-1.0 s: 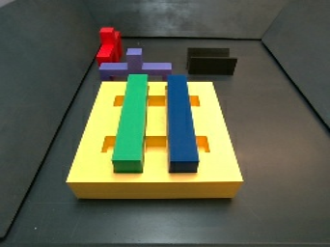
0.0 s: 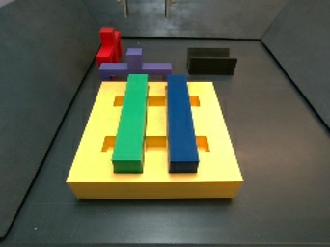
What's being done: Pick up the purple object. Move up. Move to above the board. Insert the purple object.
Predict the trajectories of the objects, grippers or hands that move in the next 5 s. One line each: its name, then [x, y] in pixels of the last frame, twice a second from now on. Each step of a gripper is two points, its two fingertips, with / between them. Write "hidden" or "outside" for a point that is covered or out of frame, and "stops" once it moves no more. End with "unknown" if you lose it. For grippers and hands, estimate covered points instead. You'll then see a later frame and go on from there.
purple three-legged block: [136, 72] [136, 72] [136, 72] [136, 72] [136, 72] [136, 72] [136, 71] [137, 69] [138, 68] [137, 68] [134, 51]
robot gripper: [126, 18]/[167, 18] [122, 31]/[165, 31] [119, 43]/[163, 43] [117, 48]/[160, 48] [116, 52]/[158, 53] [115, 57]/[156, 58] [117, 59]/[155, 60] [122, 57]/[151, 58] [128, 55]/[148, 56] [127, 55]/[145, 55] [123, 36]/[143, 36]

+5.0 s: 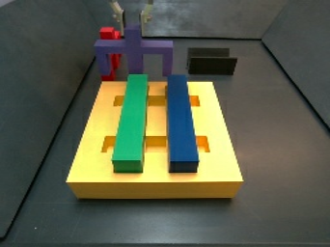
purple three-legged block: [134, 51] [129, 6] [142, 2] [149, 8] [157, 28] [159, 72] [154, 96] [155, 101] [153, 110] [152, 115] [152, 117]
robot gripper: [123, 36]/[143, 36] outside outside outside outside [139, 46]/[176, 46] [136, 76]/[171, 75] [137, 81]/[171, 81] [136, 93]/[168, 93] [135, 97]/[168, 98] [135, 100]/[168, 101]

